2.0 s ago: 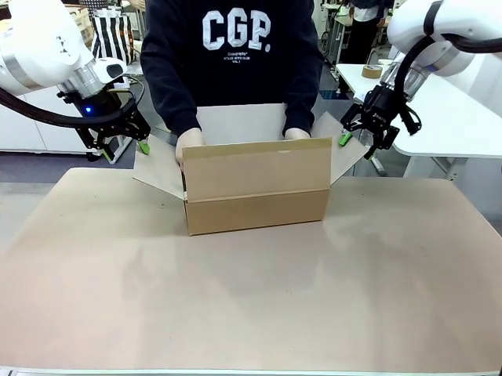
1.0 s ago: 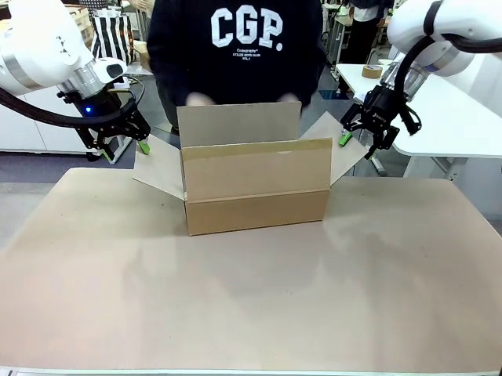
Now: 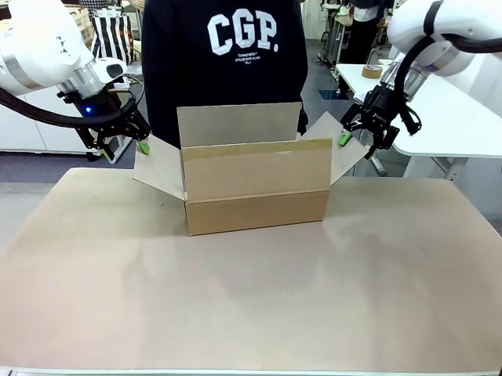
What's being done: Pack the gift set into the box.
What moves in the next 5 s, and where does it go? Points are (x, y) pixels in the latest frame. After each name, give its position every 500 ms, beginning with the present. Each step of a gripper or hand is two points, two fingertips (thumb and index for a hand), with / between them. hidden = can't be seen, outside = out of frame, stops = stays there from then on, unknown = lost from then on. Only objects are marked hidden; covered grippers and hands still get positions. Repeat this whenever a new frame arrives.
hand on the left: outside outside outside outside outside outside outside outside (185, 139)/(177, 154) outside (193, 131)/(187, 144)
robot's left gripper: (145, 152)/(113, 157) (145, 152)/(113, 157) (145, 152)/(113, 157) (150, 141)/(118, 150) (117, 98)/(97, 121) (119, 87)/(107, 116) outside outside stops
robot's right gripper: (367, 158)/(342, 144) (367, 158)/(342, 144) (367, 158)/(342, 144) (365, 146)/(342, 127) (391, 115)/(379, 81) (392, 103)/(390, 63) (465, 90)/(497, 34) (460, 92)/(490, 36) stops

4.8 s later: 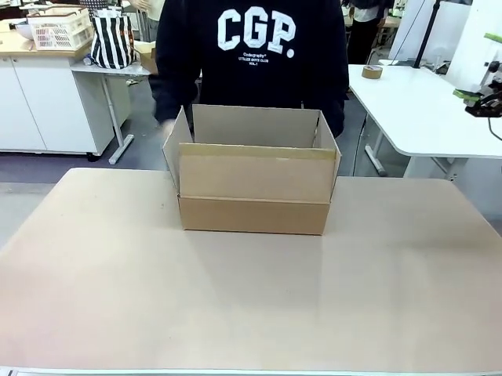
brown cardboard box: (253, 173) (253, 173) (253, 174) (254, 174) (254, 174) (255, 177) (255, 188) stops
hand on the left: (179, 132)/(170, 143) (213, 131)/(213, 145) (233, 144)/(236, 157) (202, 149)/(194, 160) (215, 147)/(206, 158) (208, 144)/(196, 152) (206, 146)/(197, 157) (221, 125)/(184, 132) (242, 139)/(220, 152) (264, 154)/(256, 172) (285, 168)/(292, 193)
hand on the right: outside outside (301, 124)/(329, 129) (291, 146)/(302, 153) (287, 149)/(302, 158) (305, 148)/(317, 155) (299, 147)/(314, 157) (257, 146)/(260, 159) (240, 150)/(235, 161) (223, 155)/(210, 163) (206, 160)/(185, 165)

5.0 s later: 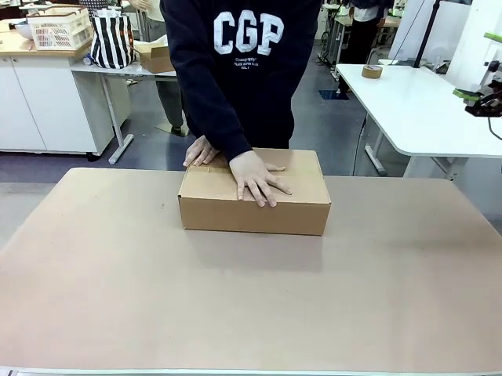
brown cardboard box: (254, 192) (265, 195) (272, 200) (261, 211) (254, 219) stops
hand on the left: (285, 168)/(292, 193) (255, 164)/(248, 188) (232, 159)/(214, 182) (236, 155)/(224, 172) (238, 153)/(229, 166) stops
hand on the right: (206, 160)/(185, 165) (244, 155)/(248, 163) (275, 151)/(297, 161) (273, 152)/(288, 165) (271, 154)/(283, 168) stops
robot's left gripper: outside outside outside outside outside outside outside outside outside outside/(13, 86) (91, 101)/(109, 85)
robot's right gripper: (458, 91)/(489, 36) (458, 91)/(489, 36) (458, 91)/(489, 36) (458, 91)/(489, 36) (458, 91)/(489, 36) (458, 91)/(489, 36) (458, 91)/(489, 36) (458, 91)/(489, 36) (458, 91)/(489, 36) (437, 102)/(462, 59) (378, 95)/(392, 91)

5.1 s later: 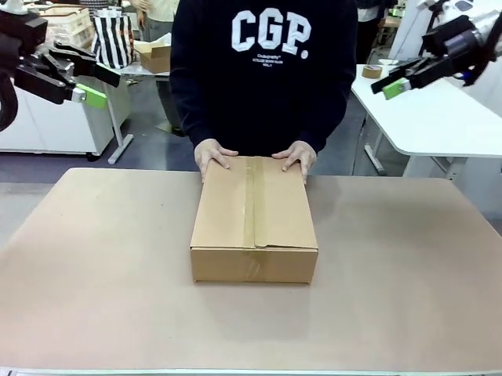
robot's left gripper: (104, 102)/(119, 80) (108, 105)/(121, 82) (166, 138)/(167, 112) (200, 185)/(204, 158) (203, 182)/(205, 153) (209, 194)/(210, 166) (212, 217)/(215, 190) (212, 224)/(214, 196) (214, 223)/(217, 195) (218, 223)/(221, 195) (218, 223)/(221, 195)
robot's right gripper: (373, 91)/(385, 94) (370, 100)/(386, 104) (308, 114)/(317, 136) (286, 148)/(299, 169) (280, 132)/(284, 153) (282, 185)/(287, 207) (280, 188)/(286, 207) (281, 190)/(288, 210) stops

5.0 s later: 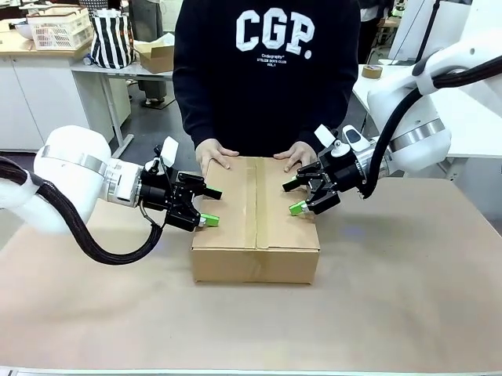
roll of brown packing tape: (372, 72) (372, 72) (372, 72) (372, 72) (372, 72) (376, 71) (340, 97) (290, 104) (274, 100) (256, 115) (263, 139)
hand on the left: (238, 154)/(229, 168) (238, 154)/(229, 168) (253, 149)/(242, 154) (310, 114)/(309, 123) outside (313, 161)/(304, 167) (279, 153)/(275, 160) (261, 111)/(262, 120) (277, 77)/(278, 85) (261, 98)/(263, 107) (266, 139)/(272, 148)
hand on the right: (274, 156)/(285, 170) (274, 156)/(285, 170) (275, 156)/(291, 164) outside (366, 70)/(375, 67) (370, 73)/(381, 66) (339, 89)/(334, 96) (287, 87)/(279, 100) (279, 83)/(273, 90) (256, 90)/(261, 103) (256, 115)/(271, 130)

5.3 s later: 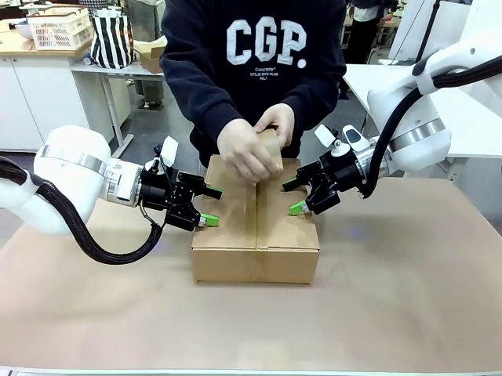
roll of brown packing tape: (267, 153) (254, 149) (255, 163) (256, 171) (257, 171) (261, 171) (261, 164) (260, 148) (260, 133) (260, 127) (257, 133)
hand on the left: (269, 164)/(278, 172) (259, 215)/(265, 222) (261, 254)/(262, 262) (262, 271)/(259, 278) (265, 252)/(260, 263) (273, 199)/(270, 223) (273, 177)/(272, 206) (267, 169)/(268, 197) (263, 161)/(264, 186) (261, 154)/(265, 172) (259, 155)/(264, 171)
hand on the right: (256, 130)/(276, 146) (248, 131)/(263, 148) (249, 148)/(266, 163) (249, 157)/(269, 172) (250, 156)/(269, 171) (255, 151)/(270, 169) (253, 144)/(270, 161) (252, 128)/(269, 144) (254, 112)/(269, 129) (253, 107)/(267, 122) (251, 116)/(266, 130)

